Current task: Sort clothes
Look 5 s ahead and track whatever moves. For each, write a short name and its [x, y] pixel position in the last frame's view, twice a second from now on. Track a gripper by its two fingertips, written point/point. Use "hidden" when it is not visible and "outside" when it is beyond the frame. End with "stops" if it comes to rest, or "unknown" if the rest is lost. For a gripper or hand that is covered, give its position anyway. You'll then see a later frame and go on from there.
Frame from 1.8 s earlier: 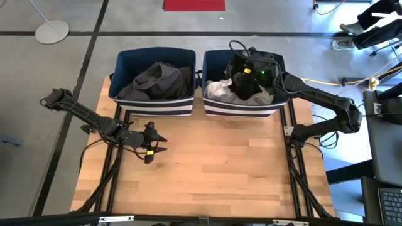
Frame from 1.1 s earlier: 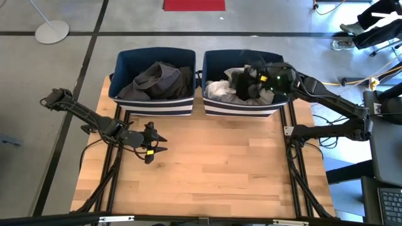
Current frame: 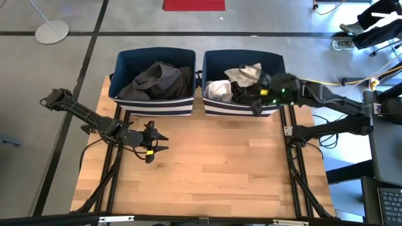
robot's left gripper: [168, 140]/[169, 148] [171, 137]/[171, 145] [170, 139]/[170, 144] [164, 137]/[164, 138] [160, 138]/[160, 138] [162, 131]/[162, 131] [159, 127]/[159, 127] stops
robot's right gripper: [242, 100]/[248, 91] [228, 131]/[228, 121] [229, 148]/[229, 146] [238, 150]/[238, 149] [247, 144]/[247, 144] [248, 141]/[248, 141] [252, 139]/[252, 139] stops

